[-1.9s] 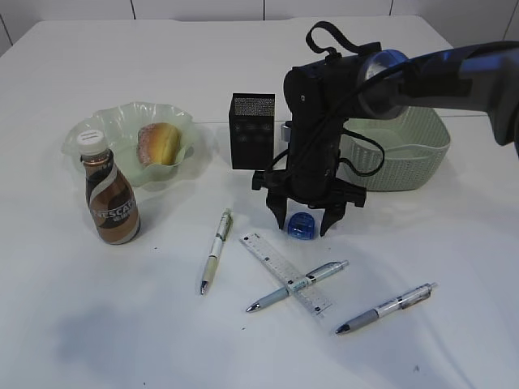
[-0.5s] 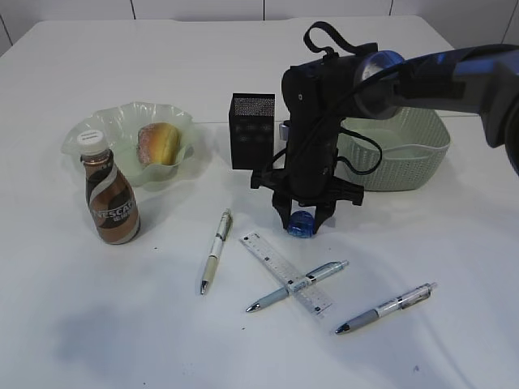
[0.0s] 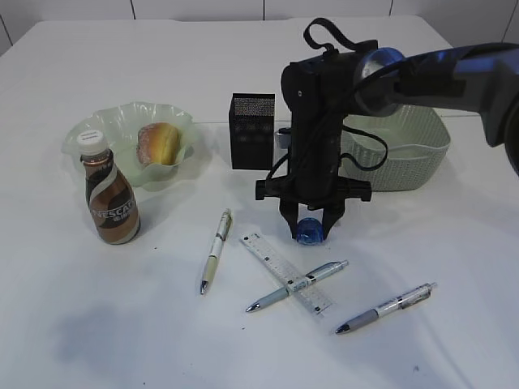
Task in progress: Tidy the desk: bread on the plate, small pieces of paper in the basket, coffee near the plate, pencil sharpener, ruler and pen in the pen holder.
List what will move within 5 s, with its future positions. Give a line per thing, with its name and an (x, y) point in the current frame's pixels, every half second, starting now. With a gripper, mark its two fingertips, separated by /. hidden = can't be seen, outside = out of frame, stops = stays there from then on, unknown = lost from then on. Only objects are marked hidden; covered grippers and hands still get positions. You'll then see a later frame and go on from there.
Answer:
blue pencil sharpener: (309, 232) (292, 184) (279, 143) (273, 120) hidden (261, 56) hidden hidden hidden hidden hidden
robot's right gripper: (296, 233)/(320, 233) (277, 184)/(301, 184) (265, 143)/(289, 142) (256, 102)/(278, 100) (245, 64)/(267, 62) (243, 53)/(265, 48) (245, 44)/(267, 39) (248, 63)/(269, 57) (239, 65)/(259, 58) (240, 71)/(260, 64) (241, 78)/(260, 70)

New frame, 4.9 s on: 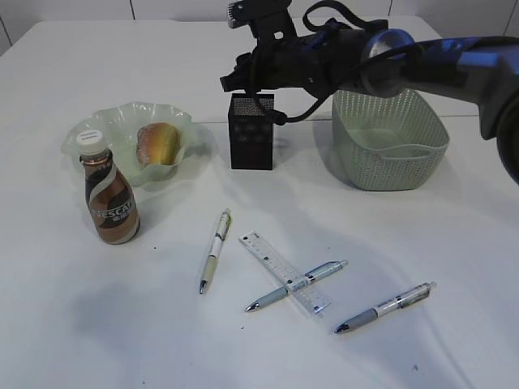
robot's right gripper: (241, 72)/(260, 65) (241, 89)/(260, 81) (244, 92)/(262, 84) (244, 92)/(263, 84) (245, 93)/(264, 85) (245, 95)/(266, 86) (245, 96)/(267, 87) (260, 91)/(282, 81) (258, 45)/(277, 37) outside (279, 6)/outside

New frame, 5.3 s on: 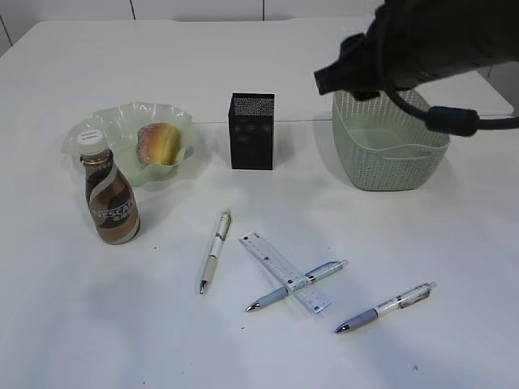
robot's right gripper: (336, 80)/(361, 71) (354, 170)/(380, 166) (345, 165)/(372, 160) (326, 190)/(354, 184) (306, 207)/(335, 197) (272, 228)/(300, 216) (261, 235)/(289, 224) (264, 256)/(291, 243) (263, 266)/(291, 248) (261, 275)/(293, 255) (262, 275)/(294, 254)

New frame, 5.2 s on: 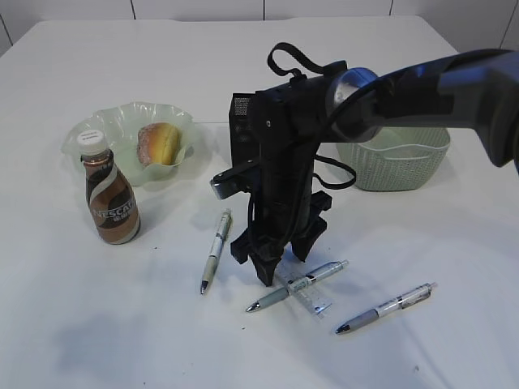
clear plastic ruler: (285, 273) (285, 273) (287, 272) (289, 271) (289, 270) (277, 252) (265, 222) (252, 193) (241, 149) (229, 103) (222, 87)
robot's right gripper: (266, 279)/(296, 258) (268, 279)/(298, 258) (273, 276)/(294, 261) (275, 275)/(292, 263) (276, 274)/(292, 262) (262, 256)/(279, 245) (243, 237)/(261, 228) (233, 196)/(253, 187) (229, 143)/(250, 134) (218, 103)/(238, 94) (215, 99)/(233, 88)

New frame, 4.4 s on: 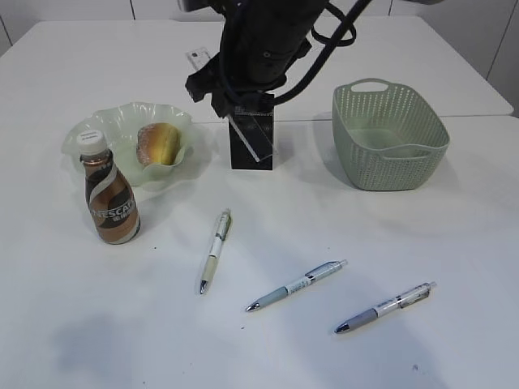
clear plastic ruler: (230, 105) (223, 89) (238, 53) (248, 36) (247, 37) (247, 41) (251, 51) (251, 58) (250, 67) (250, 71) (250, 74)
robot's right gripper: (220, 106)/(240, 97) (216, 103)/(235, 92) (231, 45)/(250, 35) (236, 37)/(255, 28) (240, 38)/(258, 31) (239, 51)/(256, 43) (247, 60)/(264, 53) (246, 65)/(262, 59) (243, 70)/(260, 65) (243, 73)/(259, 68) (244, 79)/(260, 73)

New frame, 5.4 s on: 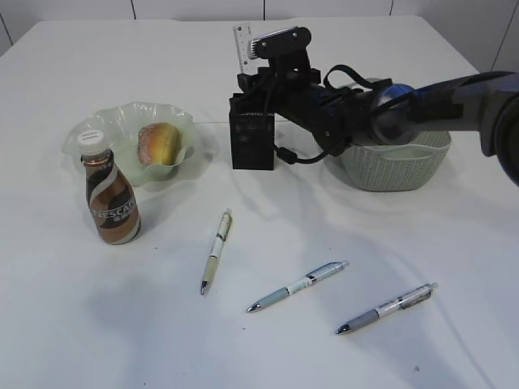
clear plastic ruler: (250, 77) (248, 108) (247, 114) stops
robot's right gripper: (244, 80)/(260, 74) (242, 82)/(262, 75) (247, 80)/(267, 73) (264, 50)/(287, 45) (292, 72)/(318, 68) (293, 90)/(322, 91) (281, 86)/(310, 91) (303, 62)/(335, 69) (349, 142)/(385, 150) (379, 218)/(418, 232) (387, 213)/(425, 230)

